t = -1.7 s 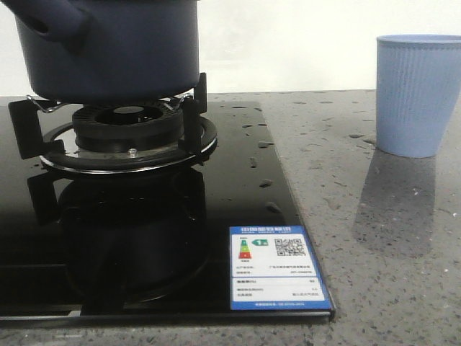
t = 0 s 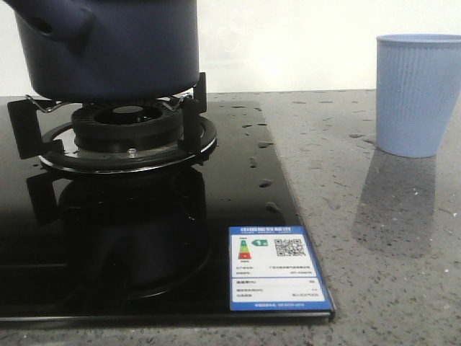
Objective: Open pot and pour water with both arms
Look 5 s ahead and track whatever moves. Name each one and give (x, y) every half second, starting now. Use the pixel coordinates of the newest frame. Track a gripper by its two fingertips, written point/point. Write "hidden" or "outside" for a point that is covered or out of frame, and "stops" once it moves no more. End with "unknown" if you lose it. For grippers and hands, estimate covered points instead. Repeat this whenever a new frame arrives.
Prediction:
light blue ribbed cup: (416, 94) (416, 94) (416, 94) (416, 94) (416, 94) (416, 94) (416, 94) (416, 93) (398, 90) (383, 89) (380, 89)
right gripper: outside outside outside outside outside (421, 25)/(458, 27) (423, 63)/(456, 60) (405, 71)/(439, 66) (380, 69)/(415, 66) (362, 80)/(398, 74) (350, 67)/(390, 65)

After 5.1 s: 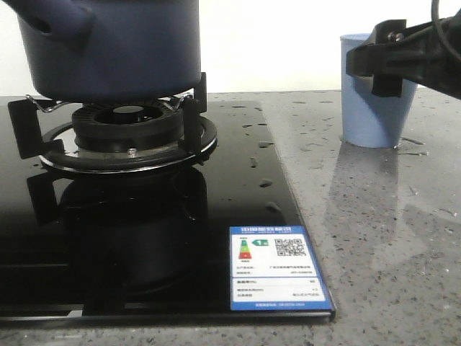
right gripper: (348, 63)/(389, 62) (330, 84)/(377, 78) (331, 88)/(375, 82) (335, 89)/(375, 82) outside outside outside outside outside outside outside

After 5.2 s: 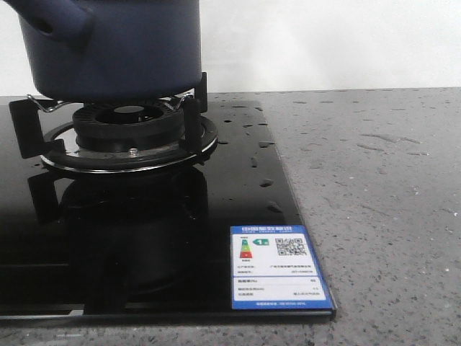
light blue ribbed cup: hidden (366, 34) (401, 89) (398, 94) stops
right gripper: outside outside (354, 85)/(391, 78) (341, 77)/(389, 72) outside outside outside outside outside outside outside

